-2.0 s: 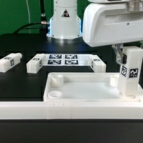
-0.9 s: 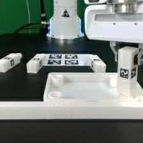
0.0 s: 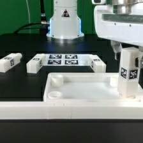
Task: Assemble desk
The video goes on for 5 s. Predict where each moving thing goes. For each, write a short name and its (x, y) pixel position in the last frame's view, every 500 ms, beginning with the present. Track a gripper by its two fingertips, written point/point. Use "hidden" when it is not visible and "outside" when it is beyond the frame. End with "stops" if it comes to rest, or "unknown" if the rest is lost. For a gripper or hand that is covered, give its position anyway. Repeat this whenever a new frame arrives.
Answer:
gripper: (122, 61)/(138, 65) (117, 61)/outside (116, 63)/outside (118, 64)/outside (122, 64)/(137, 61) (123, 64)/(136, 63) (121, 63)/(135, 64) (124, 63)/(135, 65) (121, 62)/(140, 66) (114, 63)/outside (115, 66)/outside

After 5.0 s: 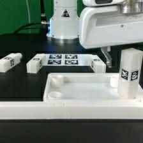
gripper: (115, 66)/outside (115, 67)/(140, 62) (122, 66)/(134, 64) (122, 66)/(135, 64) (121, 65)/(135, 66) (123, 64)/(134, 67) (116, 63)/(142, 68) (114, 65)/outside (114, 67)/(142, 63) (115, 67)/(139, 62) (121, 66)/(134, 64)

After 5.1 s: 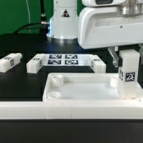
white desk leg: (128, 75) (128, 75) (128, 75) (130, 75) (130, 75) (130, 75) (130, 75) (129, 75) (127, 75) (121, 75) (115, 74)
white desk top: (92, 90) (92, 90) (92, 90) (92, 90) (92, 90) (92, 90) (92, 90) (92, 90) (90, 89) (85, 87) (80, 86)
gripper: (121, 66)/(134, 64) (121, 65)/(135, 65) (124, 63)/(136, 66) (118, 63)/(142, 67) (114, 65)/outside (115, 67)/outside (116, 68)/(142, 63) (122, 68)/(136, 64) (122, 66)/(136, 65) (118, 66)/(132, 67) (109, 65)/(123, 67)

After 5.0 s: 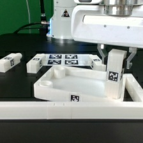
white desk leg: (115, 74) (118, 74) stops
gripper: (109, 65)/(123, 67) (102, 54)/(133, 56) (99, 48)/(129, 48) (101, 45)/(128, 44) (97, 49)/(123, 48) (92, 52)/(115, 51) (91, 53)/(114, 52) (90, 55)/(112, 54) (90, 59)/(111, 58) (92, 61)/(111, 59) (91, 63)/(110, 61)

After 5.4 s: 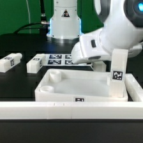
white desk leg: (118, 74) (114, 74) stops
white desk top: (82, 87) (79, 87) stops
white desk leg: (97, 63) (97, 63) (98, 63) (98, 62) (93, 56) (88, 50) (82, 45) (73, 45) (66, 45) (62, 42) (58, 41)
gripper: (90, 63)/(109, 60) (89, 66)/(108, 63) (95, 66)/(103, 65) (93, 62)/(102, 61) (89, 49)/(98, 47) (80, 47)/(90, 45) (77, 45)/(87, 43) (67, 42)/(78, 41) (58, 42)/(69, 42) (55, 36)/(67, 35) (48, 38)/(60, 36)

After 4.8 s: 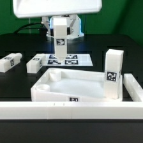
white desk leg: (113, 74) (113, 74) (113, 74) (113, 74) (113, 74) (113, 74) (113, 74) (113, 74) (112, 74) (109, 73) (107, 72)
white desk top: (78, 87) (78, 87) (78, 87) (78, 87) (78, 87) (78, 87) (78, 87) (78, 87) (78, 86) (75, 86) (72, 86)
white desk leg: (60, 40) (54, 44) (45, 49) (36, 52) (38, 52) (42, 55) (40, 60) (40, 63) (40, 66) (38, 67) (36, 67)
gripper: (54, 36)/(66, 35) (45, 41)/(58, 40) (34, 44)/(47, 44) (33, 46)/(46, 46) (30, 46)/(43, 47) (35, 48)/(49, 48) (33, 55)/(47, 54) (34, 58)/(47, 57) (34, 60)/(47, 60) (31, 60)/(44, 60) (28, 59)/(41, 61)

